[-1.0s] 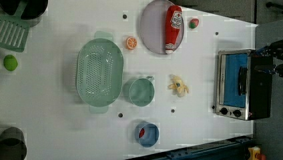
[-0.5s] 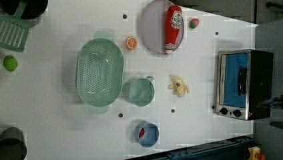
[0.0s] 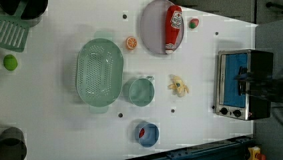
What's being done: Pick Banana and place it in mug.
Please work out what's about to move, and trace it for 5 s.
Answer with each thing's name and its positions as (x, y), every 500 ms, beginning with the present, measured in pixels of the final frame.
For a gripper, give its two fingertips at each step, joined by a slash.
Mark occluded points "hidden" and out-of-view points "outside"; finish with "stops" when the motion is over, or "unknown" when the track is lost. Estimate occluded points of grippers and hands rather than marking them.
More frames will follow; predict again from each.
yellow peeled toy banana: (179, 86) (179, 86) (178, 87) (176, 89) (182, 86) (202, 85) (221, 84) (210, 89) (173, 95) (155, 92) (148, 86)
black robot gripper: (234, 78)/(245, 92) (194, 90)/(208, 96) (185, 87)/(196, 90) (174, 91)/(180, 92) (177, 89)/(181, 90) (197, 88)/(201, 89) (215, 87)/(219, 89) (204, 92)/(208, 94) (167, 97)/(171, 99) (149, 95)/(154, 97) (142, 89)/(146, 91)

